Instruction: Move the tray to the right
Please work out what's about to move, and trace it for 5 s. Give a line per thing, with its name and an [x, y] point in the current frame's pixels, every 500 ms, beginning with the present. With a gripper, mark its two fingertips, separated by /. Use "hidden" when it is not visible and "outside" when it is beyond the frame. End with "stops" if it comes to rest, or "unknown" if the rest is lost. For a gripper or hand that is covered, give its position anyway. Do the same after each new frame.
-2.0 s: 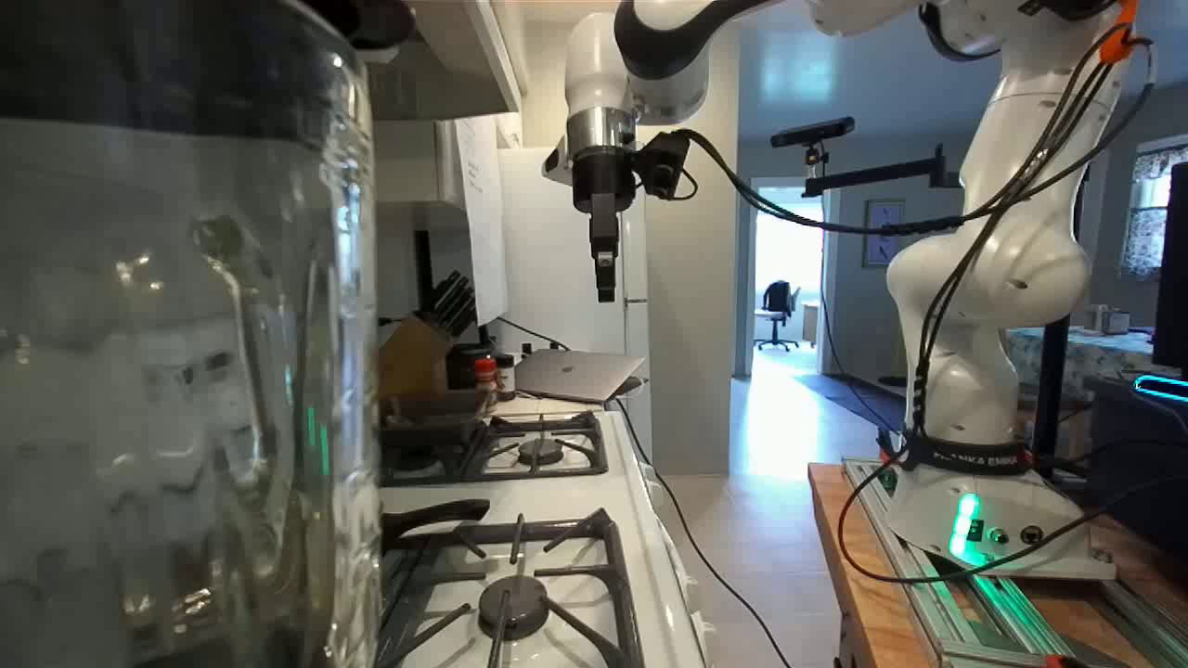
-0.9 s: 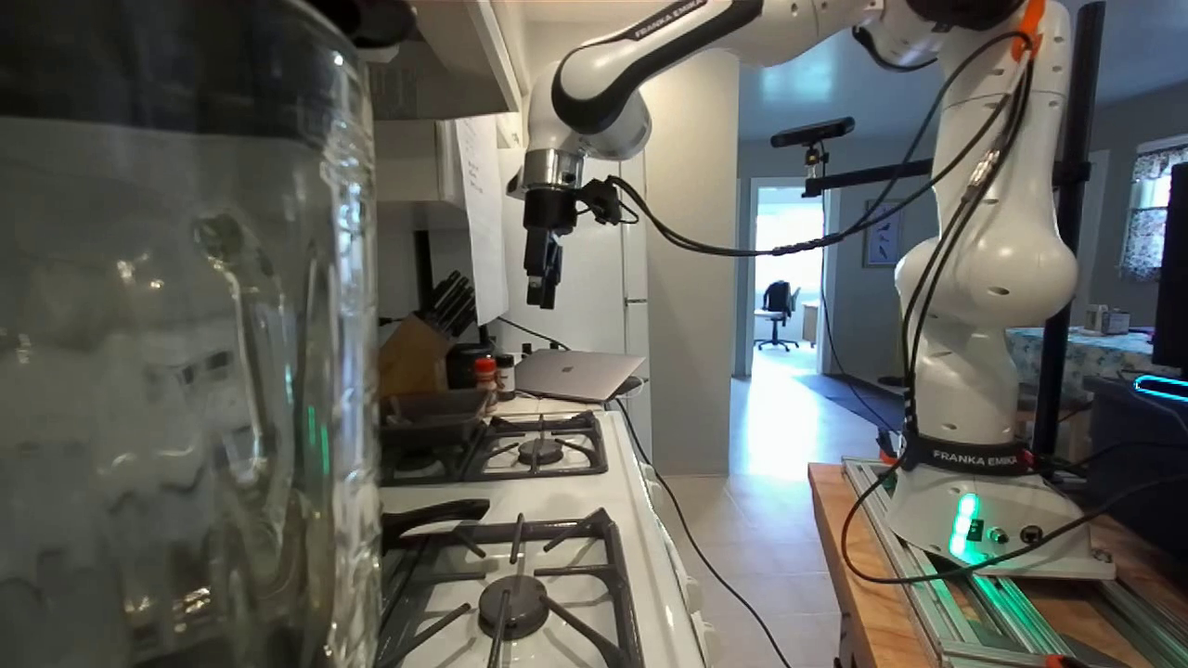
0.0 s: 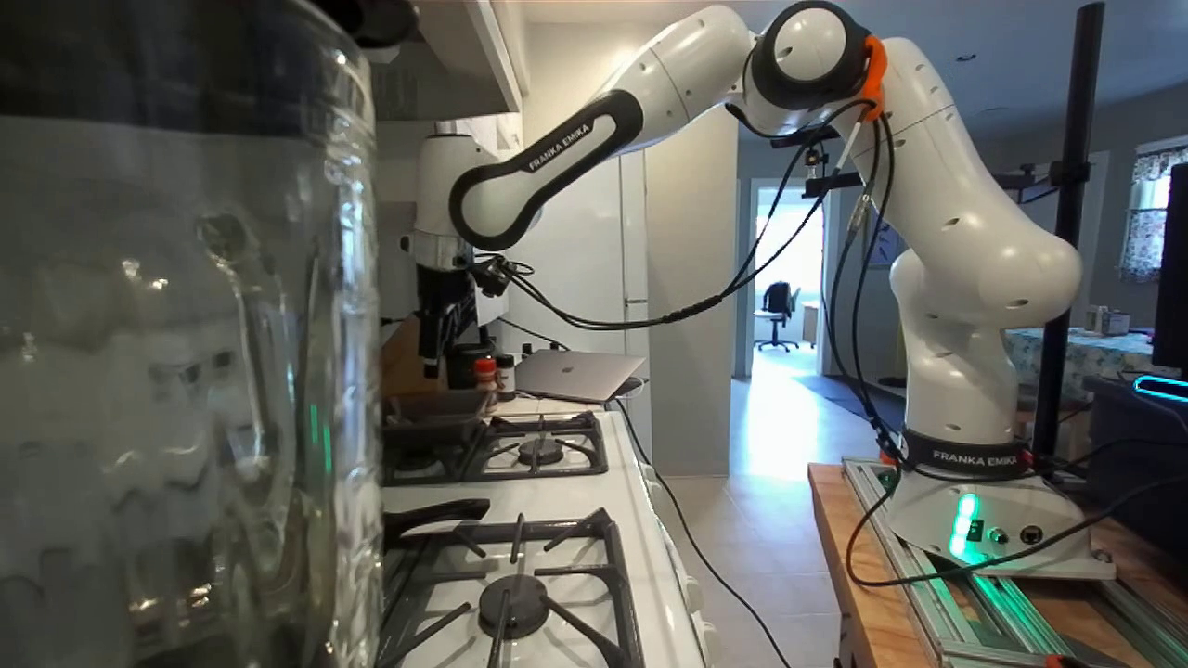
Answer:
gripper: [446, 352]/[432, 374] [449, 373]/[434, 392] [447, 375]/[432, 394] [429, 392]/[410, 413] [438, 411]/[422, 435] [438, 419]/[424, 442] [431, 423]/[420, 444] [428, 428]/[421, 445] [433, 431]/[426, 447] [430, 435]/[424, 448] [427, 439]/[424, 447]

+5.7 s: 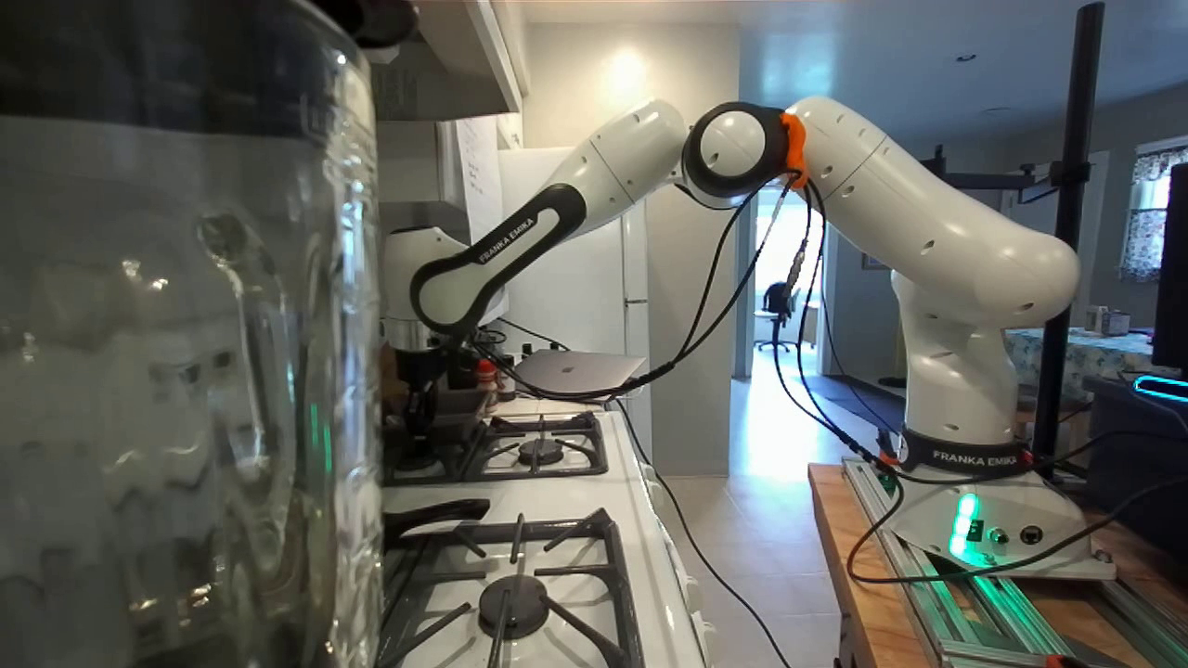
dark metal baking tray: [429, 416] [427, 416] [424, 412] [420, 407] [416, 401] [434, 386] [472, 380] [505, 388] [526, 399] stops
gripper: [427, 440]/[424, 447] [426, 442]/[424, 446] [424, 443]/[423, 444] [414, 438]/[413, 440] [415, 430]/[413, 432] [438, 408]/[437, 410] [482, 397]/[481, 399] [516, 412]/[516, 413] [534, 421]/[533, 422] [540, 423]/[540, 425] [546, 429]/[546, 431]

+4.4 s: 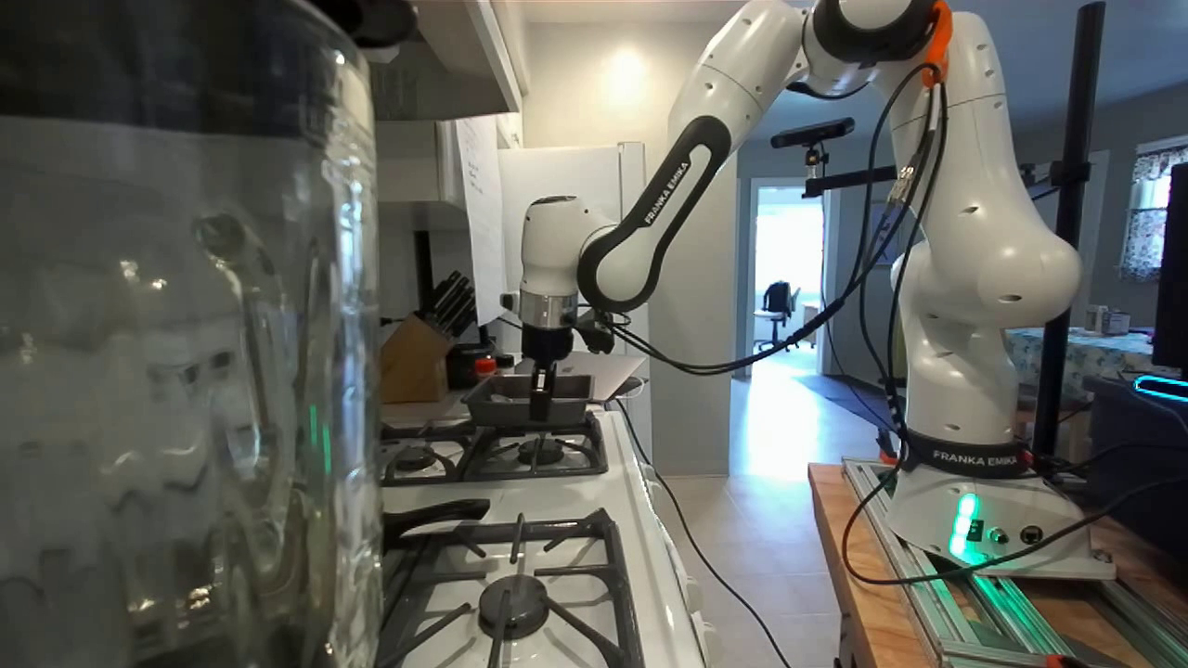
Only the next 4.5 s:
gripper: [540, 423]/[540, 425] [545, 427]/[544, 429] [548, 435]/[547, 436] [549, 442]/[549, 444] [548, 442]/[548, 443] [546, 439]/[545, 445] [541, 424]/[540, 445] [535, 383]/[524, 410] [534, 317]/[514, 338] [544, 303]/[524, 320]

